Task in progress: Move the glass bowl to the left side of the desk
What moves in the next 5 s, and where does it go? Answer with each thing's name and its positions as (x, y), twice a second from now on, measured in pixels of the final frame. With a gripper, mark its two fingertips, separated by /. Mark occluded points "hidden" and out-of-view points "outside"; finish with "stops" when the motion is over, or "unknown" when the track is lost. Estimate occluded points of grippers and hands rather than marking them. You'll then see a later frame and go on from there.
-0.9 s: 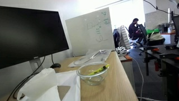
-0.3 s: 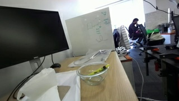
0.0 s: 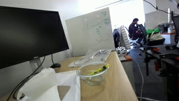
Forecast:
clear glass bowl: (93, 73) (93, 73) (93, 73) (93, 73) (93, 73) (93, 73) (93, 73) (93, 73) (93, 72) (94, 67) (104, 63)
yellow highlighter: (99, 70) (99, 70) (99, 70) (99, 70) (99, 70) (99, 70) (99, 70) (99, 70) (99, 69) (99, 65) (108, 60)
gripper: outside (114, 4)/outside (113, 37)/(106, 36) (112, 48)/(105, 49) (113, 54)/(105, 55) (111, 62)/(103, 64) (105, 66)/(101, 68) (103, 68)/(102, 69) (101, 67)/(100, 68) (102, 63)/(101, 63) (111, 59)/(110, 59)

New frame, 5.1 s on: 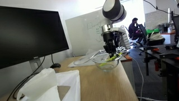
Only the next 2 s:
clear glass bowl: (107, 62) (106, 63) (104, 69) (101, 79) (98, 88)
yellow highlighter: (111, 59) (110, 61) (109, 67) (107, 77) (105, 86)
gripper: (113, 59)/(112, 59) (112, 59)/(111, 59) (111, 65)/(110, 66) (109, 76)/(108, 76) (106, 80)/(106, 81)

